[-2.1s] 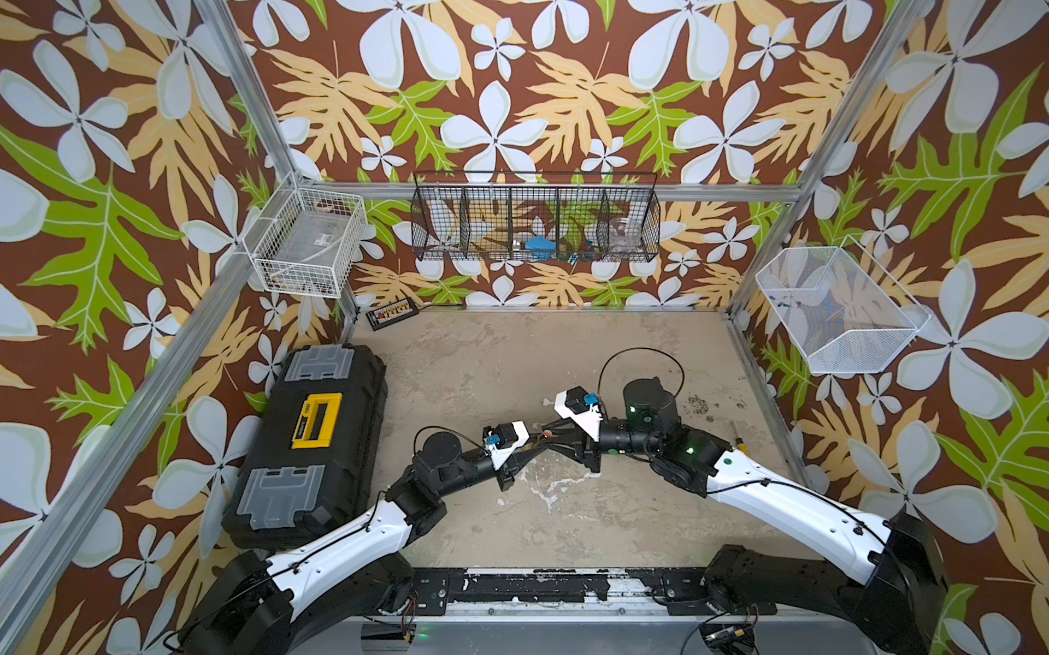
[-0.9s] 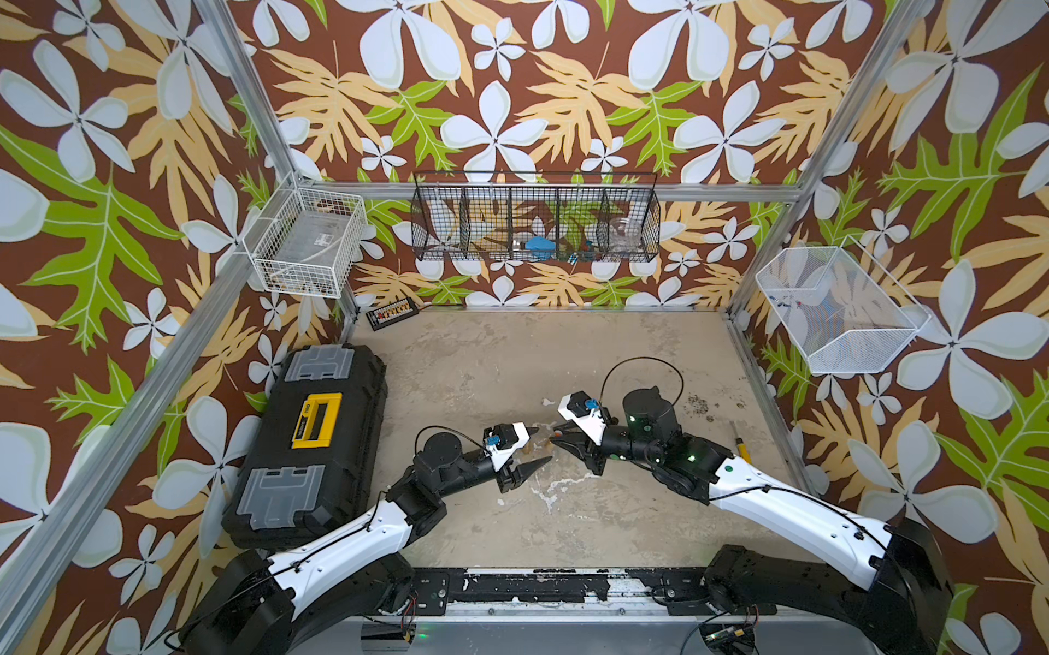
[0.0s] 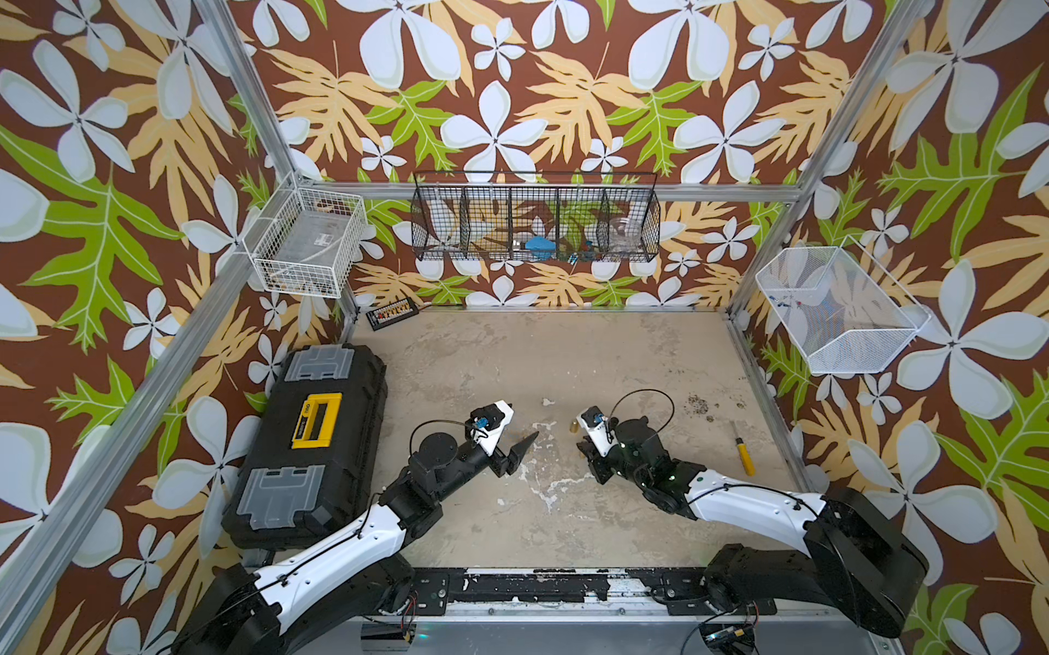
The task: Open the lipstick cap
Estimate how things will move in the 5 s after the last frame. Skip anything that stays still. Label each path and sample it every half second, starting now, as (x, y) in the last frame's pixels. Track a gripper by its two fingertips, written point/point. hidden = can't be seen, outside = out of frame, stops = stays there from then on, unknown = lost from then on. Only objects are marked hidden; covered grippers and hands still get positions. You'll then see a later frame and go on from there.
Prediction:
gold lipstick cap: hidden hidden hidden hidden (526, 440) (526, 440) (526, 440) (526, 440) (526, 440) (534, 433) (541, 425)
robot's left gripper: (512, 407)/(537, 434) (502, 403)/(534, 430) (502, 403)/(534, 430) (503, 403)/(535, 431) (501, 403)/(533, 428) (495, 401)/(528, 421) (475, 402)/(513, 417) (463, 400)/(506, 414) (462, 401)/(505, 415) (467, 402)/(509, 418) (520, 410)/(545, 442)
robot's right gripper: (578, 446)/(583, 441) (580, 442)/(586, 438) (580, 442)/(588, 437) (580, 440)/(588, 434) (575, 429)/(587, 422) (561, 427)/(573, 416) (531, 440)/(541, 426) (519, 444)/(530, 431) (520, 445)/(525, 438) (528, 430)/(532, 424) (545, 412)/(549, 406)

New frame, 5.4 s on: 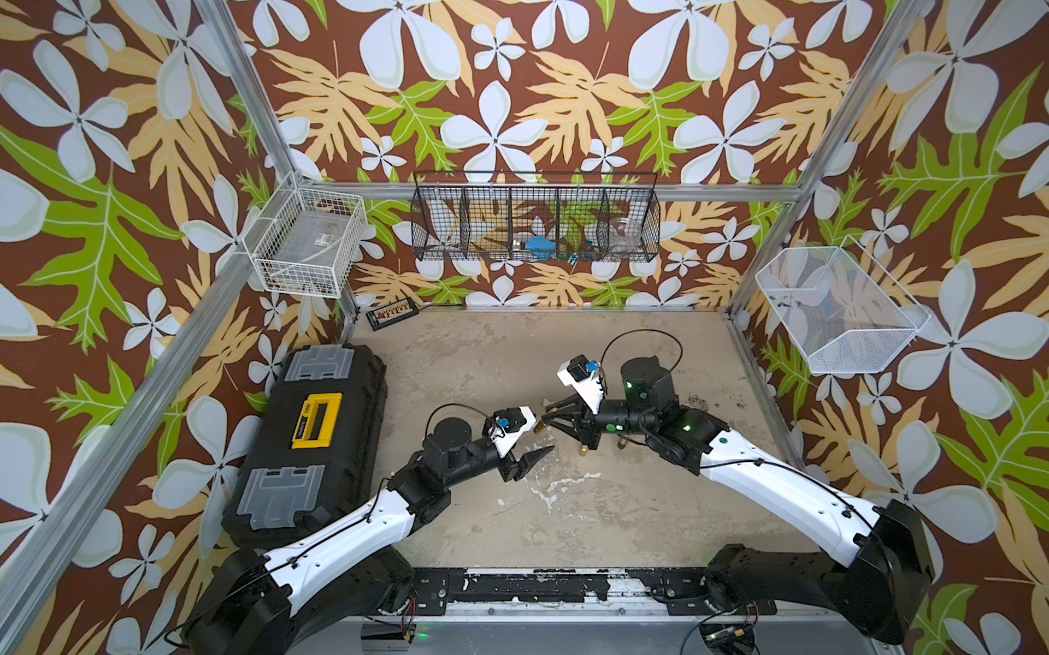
gold lipstick base: (539, 426) (538, 427) (538, 427) (538, 427) (538, 427) (538, 427) (531, 422) (497, 408) stops
gold lipstick cap: (547, 419) (546, 419) (546, 419) (546, 419) (548, 418) (553, 412) (561, 396) (547, 426) stops
robot's left gripper: (535, 417)/(552, 447) (542, 423)/(551, 440) (543, 426)/(548, 435) (542, 426)/(547, 435) (543, 424)/(548, 433) (542, 426)/(547, 435) (530, 423)/(536, 431) (496, 407)/(505, 413) stops

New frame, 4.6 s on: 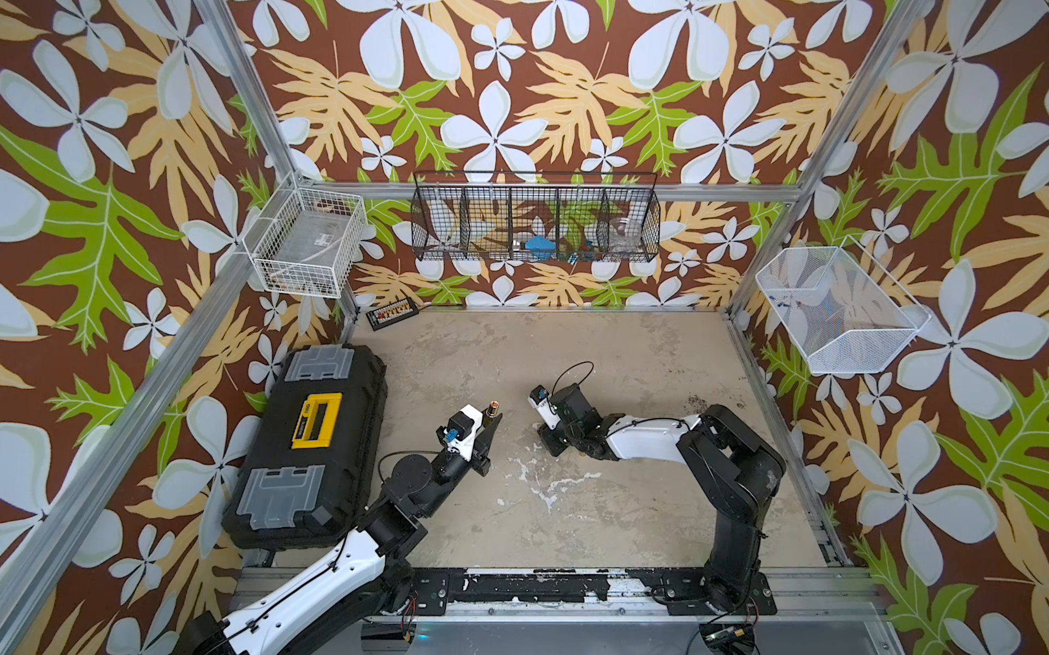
gold lipstick base: (493, 408) (499, 411) (513, 421) (531, 432) (532, 438) (534, 439) (534, 439) (546, 427) (558, 433) (554, 446) (554, 449)
robot's left gripper: (492, 409)/(501, 415) (494, 409)/(502, 416) (509, 418)/(517, 426) (531, 434)/(536, 443) (535, 438)/(540, 448) (535, 438)/(540, 448) (534, 435)/(541, 449) (530, 431)/(543, 456) (514, 419)/(531, 441) (494, 406)/(519, 425) (483, 402)/(514, 423)
robot's right gripper: (539, 433)/(546, 426) (535, 425)/(547, 415) (552, 404)/(564, 393) (542, 430)/(547, 411) (530, 447)/(533, 426) (528, 447)/(529, 436) (528, 446)/(529, 437) (538, 430)/(541, 422) (557, 434)/(561, 428) (550, 453)/(554, 447) (548, 450)/(553, 445)

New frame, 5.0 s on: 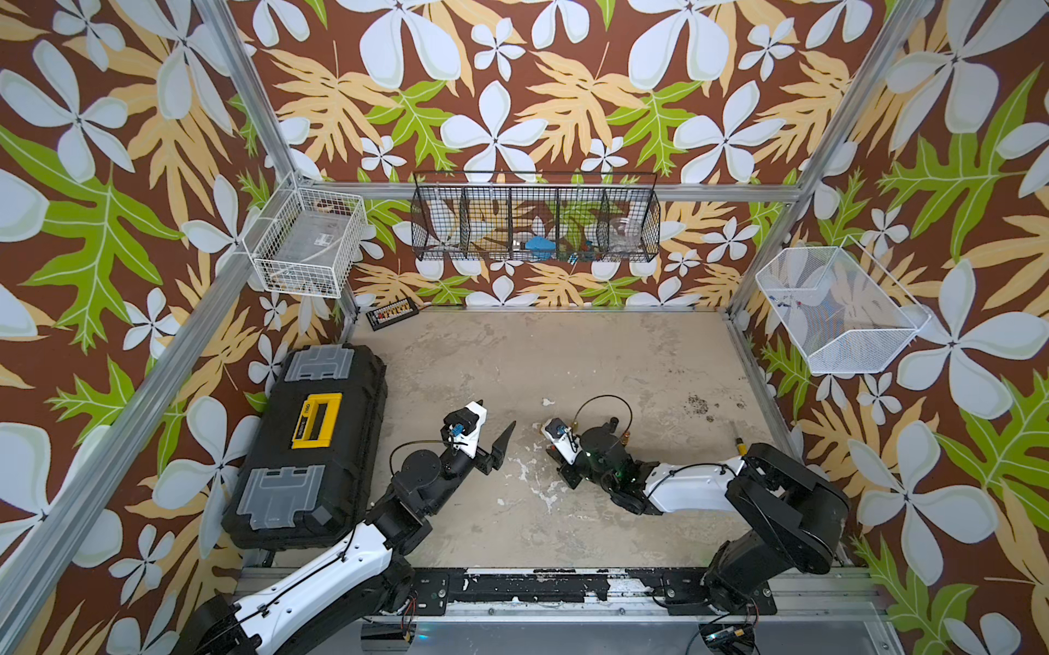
robot's left gripper: (483, 402)/(514, 422) (481, 401)/(516, 424) (481, 401)/(516, 424) (481, 401)/(517, 425) (481, 402)/(517, 425) (477, 400)/(517, 423) (436, 391)/(479, 396) (416, 396)/(457, 399) (395, 398)/(436, 395) stops
robot's right gripper: (548, 451)/(553, 445) (548, 450)/(553, 444) (547, 451)/(554, 444) (546, 450)/(555, 441) (546, 445)/(558, 432) (598, 388)/(621, 378) (677, 405)/(708, 408) (680, 398)/(709, 401) (667, 400)/(709, 401) stops

